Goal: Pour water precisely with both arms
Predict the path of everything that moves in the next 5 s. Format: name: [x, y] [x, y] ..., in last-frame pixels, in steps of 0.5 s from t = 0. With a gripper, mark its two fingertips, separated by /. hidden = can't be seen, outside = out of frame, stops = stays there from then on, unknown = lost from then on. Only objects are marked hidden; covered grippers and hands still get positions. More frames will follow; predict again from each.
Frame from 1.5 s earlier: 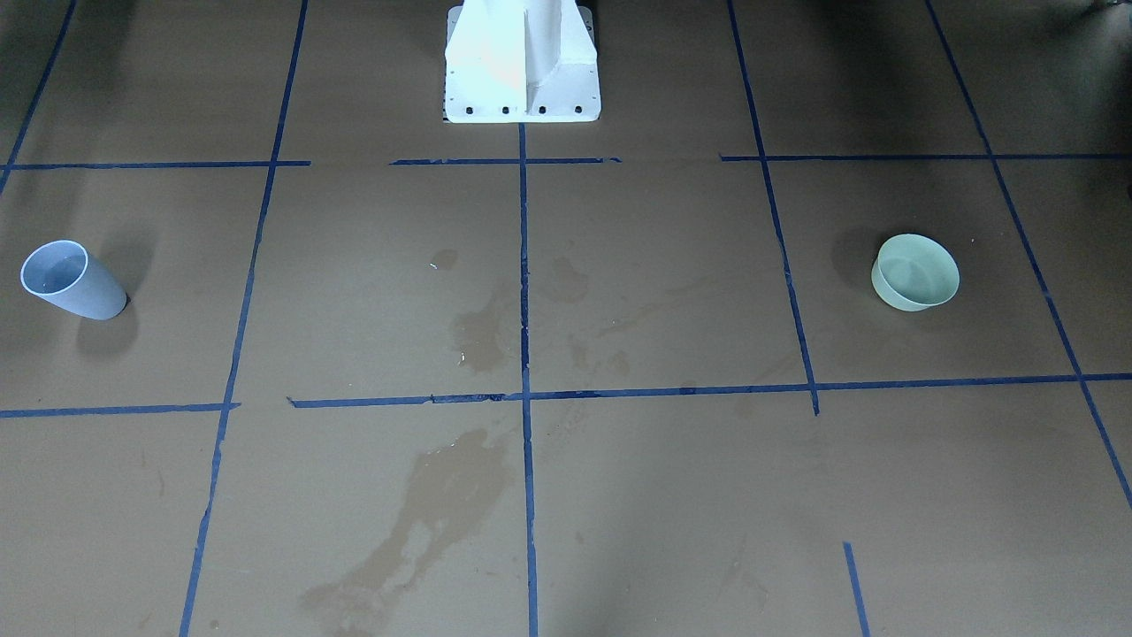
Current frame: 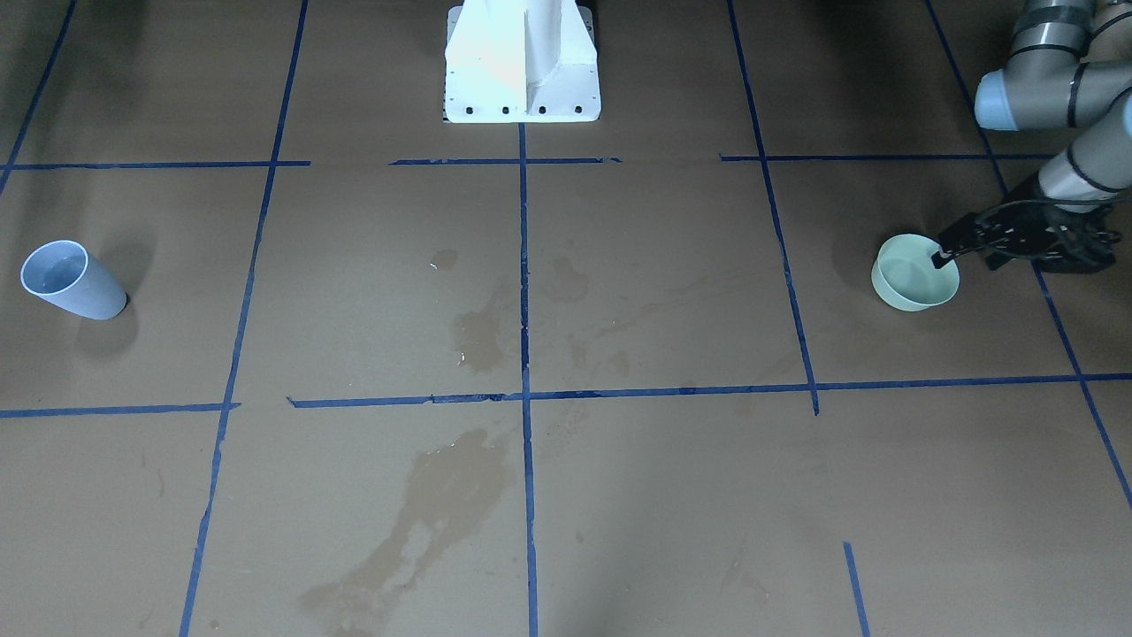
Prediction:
pale green bowl: [914, 273] [901, 274] [888, 275] [845, 284] [724, 295] [568, 276] [551, 283] [535, 291] [524, 296] stops
robot's left gripper: [989, 266]/[938, 265] [954, 271]/[919, 271] [929, 273]/[927, 273] [888, 292]/[887, 292] [743, 301]/[741, 301] [605, 282]/[603, 282] [561, 293]/[559, 293] [561, 306]/[554, 306] [622, 290]/[560, 287] [726, 279]/[661, 273] [748, 277]/[683, 270]
robot's right gripper: outside outside outside outside outside outside outside outside outside outside [25, 216]/outside

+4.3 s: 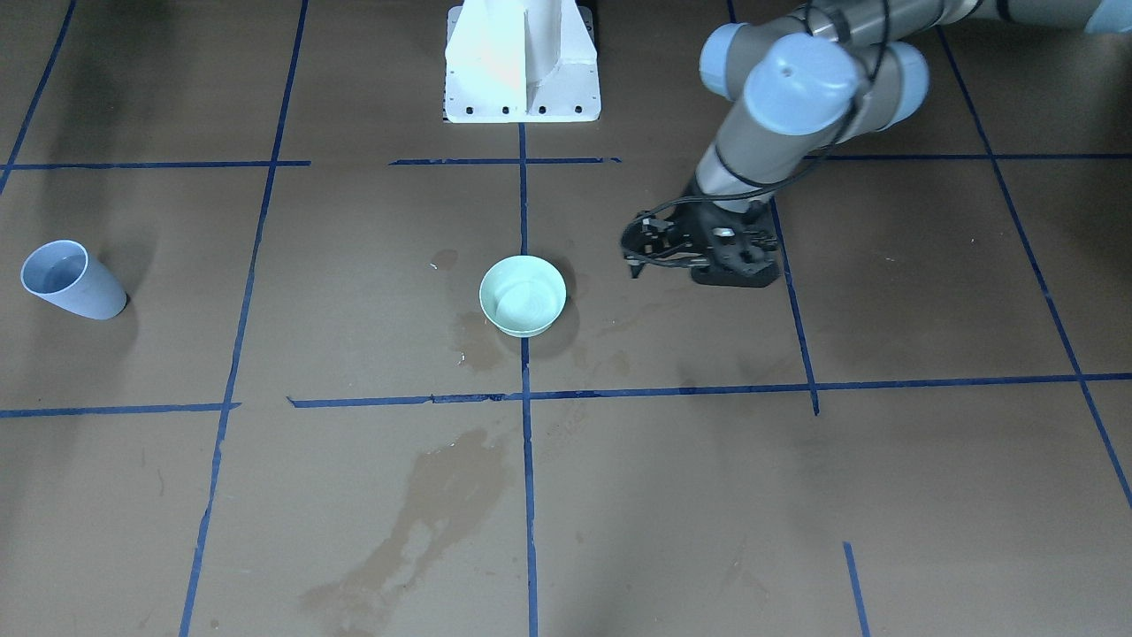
robot's left gripper: [695, 280]/[631, 277] [747, 277]/[682, 270] stops
robot's right gripper: outside outside [69, 214]/outside [78, 235]/[1, 250] [91, 249]/[18, 263] [91, 261]/[18, 274] [94, 281]/[22, 293] [97, 295]/[26, 307] [104, 303]/[32, 314] [110, 307]/[39, 319] [109, 311]/[38, 323]

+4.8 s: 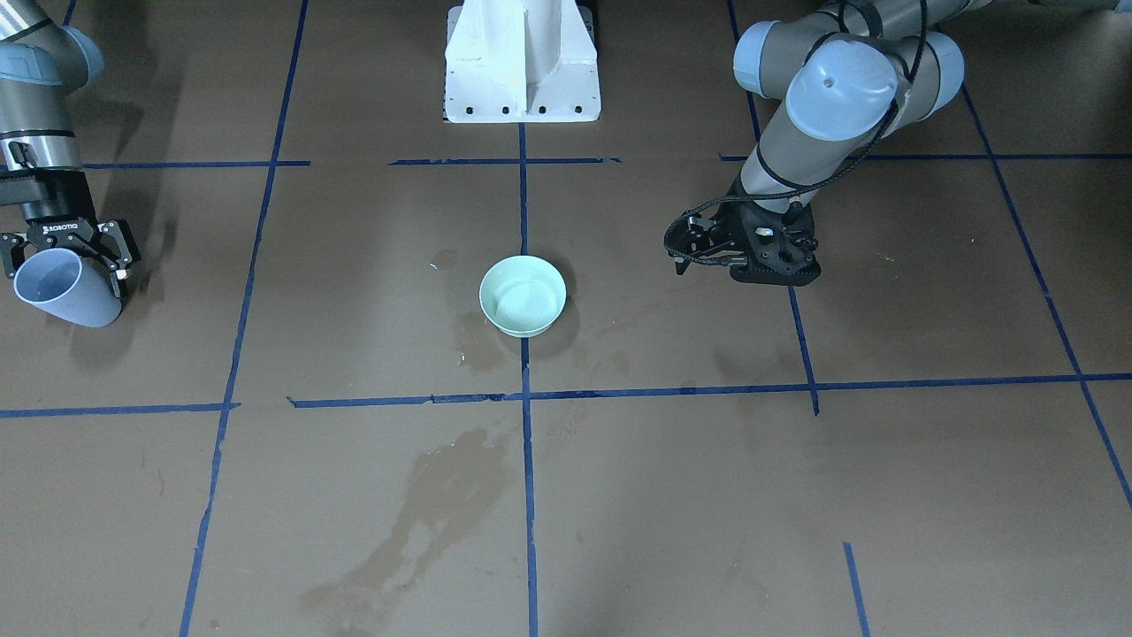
light blue cup: [69, 288] [73, 283] [77, 278] [128, 283] [204, 292] [288, 296] [389, 286] [428, 283] [437, 282] [444, 280] [448, 276]
robot's right gripper: [111, 310]/[40, 322] [102, 316]/[45, 326] [109, 309]/[50, 322] [137, 301]/[70, 318] [221, 318]/[154, 336] [333, 336]/[269, 353] [423, 322]/[367, 335] [453, 311]/[405, 319] [448, 315]/[407, 319] [448, 308]/[417, 309] [449, 304]/[425, 303]

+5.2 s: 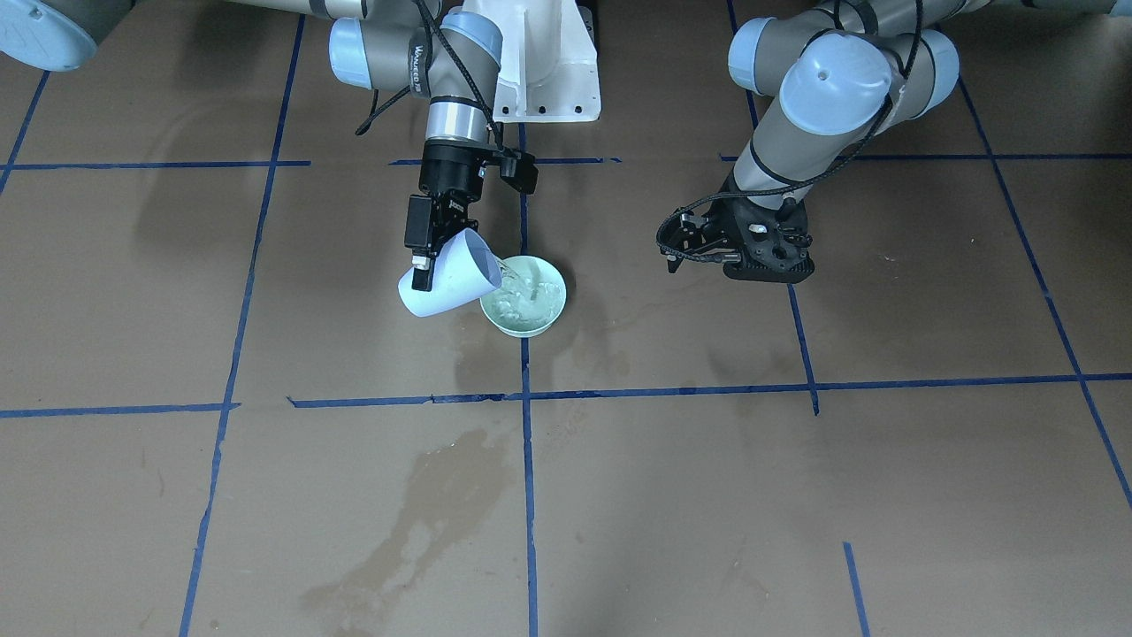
light blue cup: [449, 274] [449, 274] [449, 274] [449, 274] [449, 274] [441, 263] [430, 246] [418, 229] [339, 242] [226, 270] [113, 299]
robot's right gripper: [450, 303]/[426, 302] [451, 302]/[427, 301] [451, 302]/[427, 301] [450, 303]/[426, 301] [451, 302]/[426, 301] [457, 299]/[427, 298] [484, 286]/[435, 290] [465, 255]/[406, 264] [383, 273]/[318, 280] [257, 296]/[190, 304] [160, 330]/[95, 341]

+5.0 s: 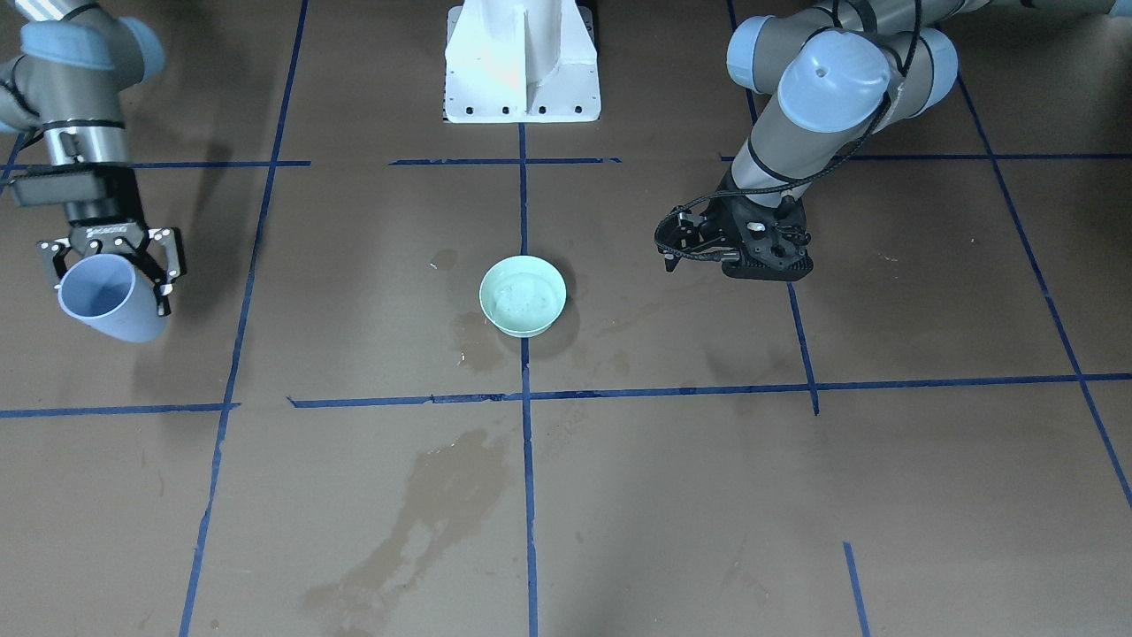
light blue cup: [113, 299] [85, 316] [73, 324] stops
robot's left gripper: [732, 274]/[668, 270] [730, 274]/[666, 270] [728, 273]/[664, 269] [728, 273]/[664, 268] [726, 272]/[663, 268] [726, 271]/[662, 267] [726, 271]/[662, 267] [725, 271]/[662, 267] [724, 270]/[660, 266] [719, 267]/[655, 264] [708, 269]/[644, 267]
robot's right gripper: [160, 330]/[95, 341] [122, 349]/[59, 360] [114, 355]/[52, 364] [110, 357]/[49, 365] [110, 357]/[49, 365] [115, 351]/[38, 362] [112, 344]/[36, 356] [107, 319]/[36, 335] [93, 278]/[25, 299] [35, 263]/outside outside

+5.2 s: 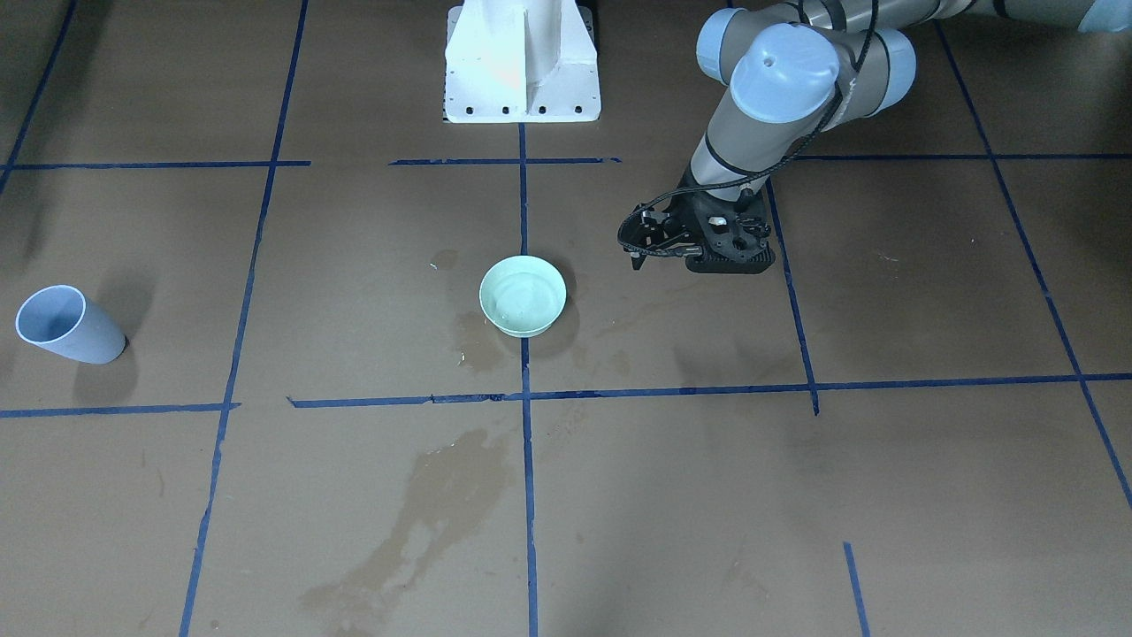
pale green bowl: [524, 296] [524, 296] [524, 296] [524, 296] [522, 296] [519, 296] [557, 305] [615, 318] [736, 295] [856, 272] [936, 257]
robot's left gripper: [699, 270]/[635, 268] [662, 275]/[598, 277] [612, 292]/[551, 296] [592, 292]/[534, 296] [579, 296]/[531, 299] [554, 298]/[552, 298] [560, 305]/[559, 305] [651, 325]/[650, 325] [840, 319]/[838, 319] [945, 280]/[943, 279] [966, 268]/[964, 268]

